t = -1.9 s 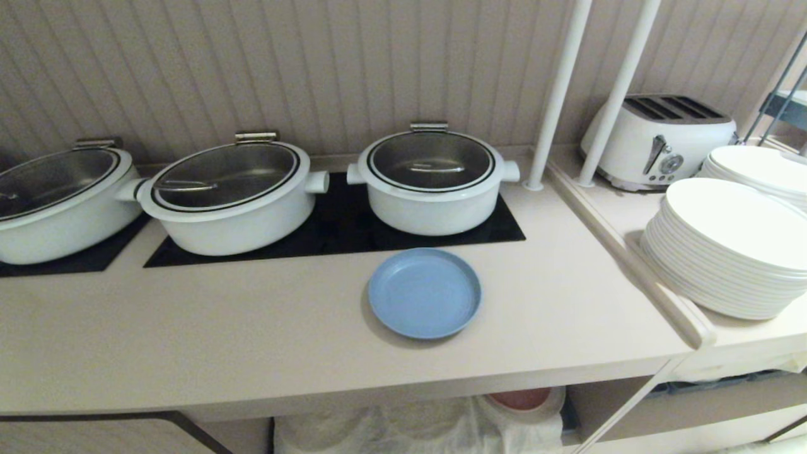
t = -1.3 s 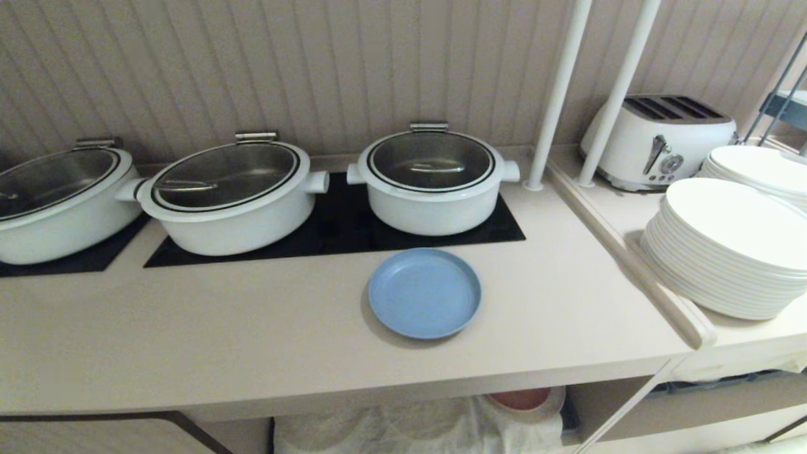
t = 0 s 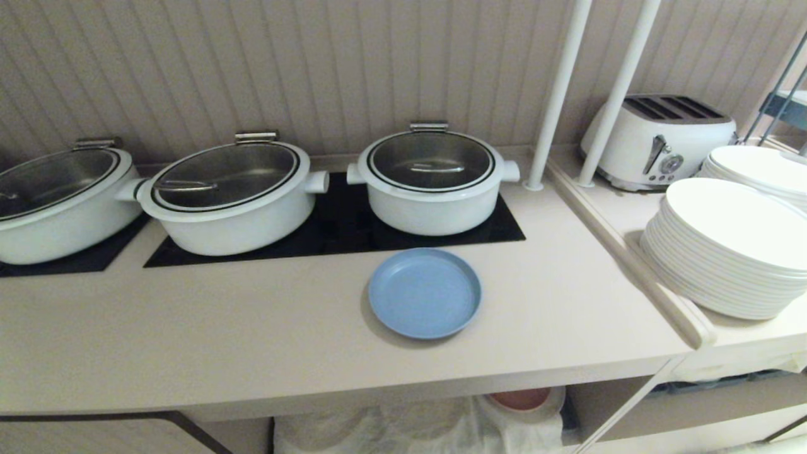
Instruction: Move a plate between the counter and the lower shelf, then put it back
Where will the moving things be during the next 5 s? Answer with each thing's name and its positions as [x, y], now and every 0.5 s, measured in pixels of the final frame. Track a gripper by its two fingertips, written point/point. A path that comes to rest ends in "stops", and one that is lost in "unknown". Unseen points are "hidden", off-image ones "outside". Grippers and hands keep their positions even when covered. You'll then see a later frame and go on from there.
robot's right gripper: outside outside outside [738, 287]/[740, 286] [665, 314]/[668, 314] [557, 283]/[559, 283] [512, 300]/[515, 300] [489, 301]/[491, 301] [486, 298]/[488, 299] [487, 298]/[489, 298] [477, 294]/[511, 297]

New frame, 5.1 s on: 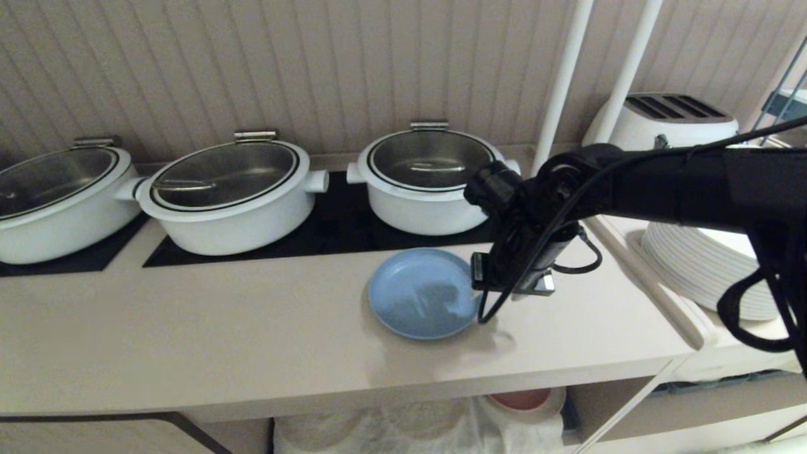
blue plate: [425, 293] [425, 293] [425, 293] [425, 293] [425, 293] [421, 298] [416, 304] [424, 303] [434, 301] [446, 299] [465, 303]
robot's right gripper: [473, 295]/[514, 298] [455, 285]/[506, 288] [451, 291]/[506, 294] [447, 293]/[503, 296] [445, 298]/[500, 301] [455, 300]/[489, 301] [470, 301]/[472, 301] [472, 302]/[474, 302] [484, 299]/[486, 299] [501, 291]/[503, 291] [519, 295]/[522, 296]

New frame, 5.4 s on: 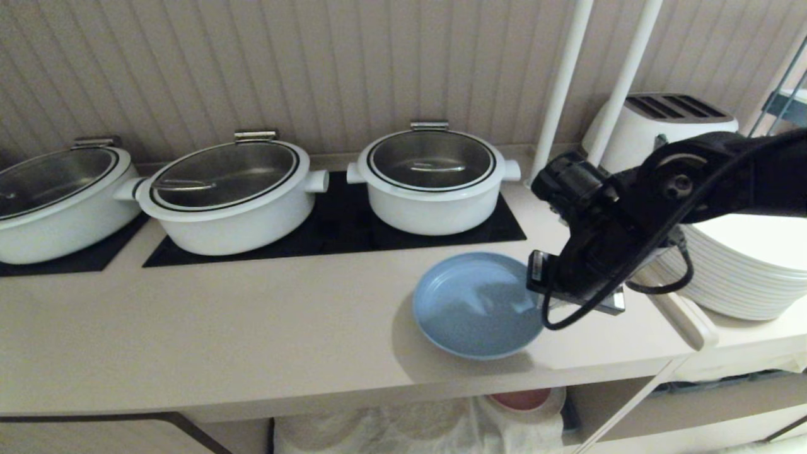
blue plate: [480, 305] [534, 332] [584, 372] [616, 408] [639, 441] [648, 446] [657, 451] stops
robot's right gripper: [544, 306]/[546, 306] [599, 330]/[602, 331] [667, 382]/[670, 384] [707, 426]/[710, 427] outside outside outside outside outside outside outside

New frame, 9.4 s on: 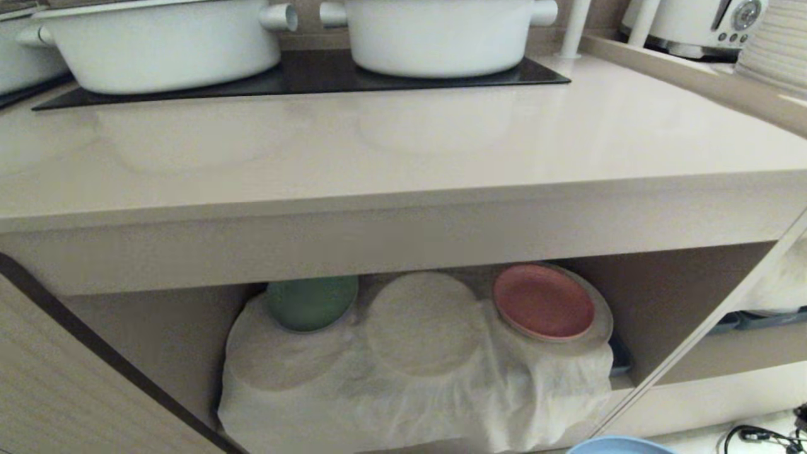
blue plate: [652, 453] [649, 453] [647, 453] [631, 453] [587, 435] [541, 407] [501, 378] [473, 347] [459, 323] [449, 308] [436, 296]
robot's right gripper: outside outside outside outside outside [617, 416]/[619, 417] [571, 382]/[573, 383] [533, 361]/[535, 362] [515, 334]/[518, 335] [505, 322]/[507, 323] [488, 311]/[490, 312]

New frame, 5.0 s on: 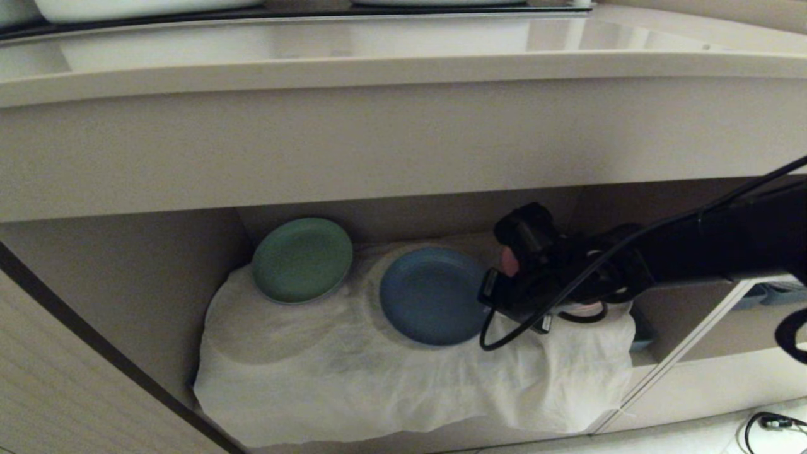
robot's right gripper: [488, 311]/[490, 312] [483, 315]/[485, 315] [477, 309]/[478, 309] [479, 311]/[481, 312] [479, 312]/[481, 313] [481, 314]/[483, 315] [468, 305]/[499, 320] [464, 301]/[508, 321] [471, 311]/[524, 331] [480, 331]/[539, 349] [489, 354]/[554, 370]

